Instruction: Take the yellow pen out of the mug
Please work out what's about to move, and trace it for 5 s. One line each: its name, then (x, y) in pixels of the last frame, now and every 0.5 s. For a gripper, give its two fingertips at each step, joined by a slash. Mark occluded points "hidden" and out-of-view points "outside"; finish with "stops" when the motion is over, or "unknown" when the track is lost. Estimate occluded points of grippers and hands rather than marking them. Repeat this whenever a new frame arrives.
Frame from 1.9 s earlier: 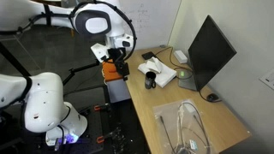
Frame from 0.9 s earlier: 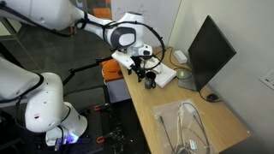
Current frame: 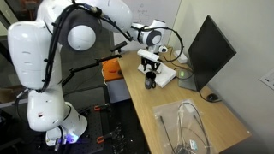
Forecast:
gripper: (152, 74)/(145, 71) (153, 75)/(147, 72) (153, 76)/(148, 74) (154, 77)/(149, 75) (153, 79)/(148, 77) (153, 80)/(148, 78) (154, 81)/(150, 79) (154, 80)/(152, 79) (154, 77)/(152, 76) stops

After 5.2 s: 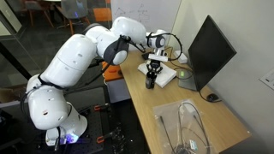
yellow pen: hidden hidden hidden hidden (152, 78) (152, 76) (153, 72) (153, 69) (154, 74) (155, 83) (157, 91)
gripper: (154, 77)/(151, 77) (153, 79)/(149, 78) (152, 80)/(149, 79) (151, 80)/(150, 79) (152, 78)/(151, 78) (154, 74)/(152, 74) (155, 69)/(153, 68) (155, 63)/(153, 63) (154, 67)/(152, 67) (152, 80)/(151, 80) (153, 87)/(151, 86)

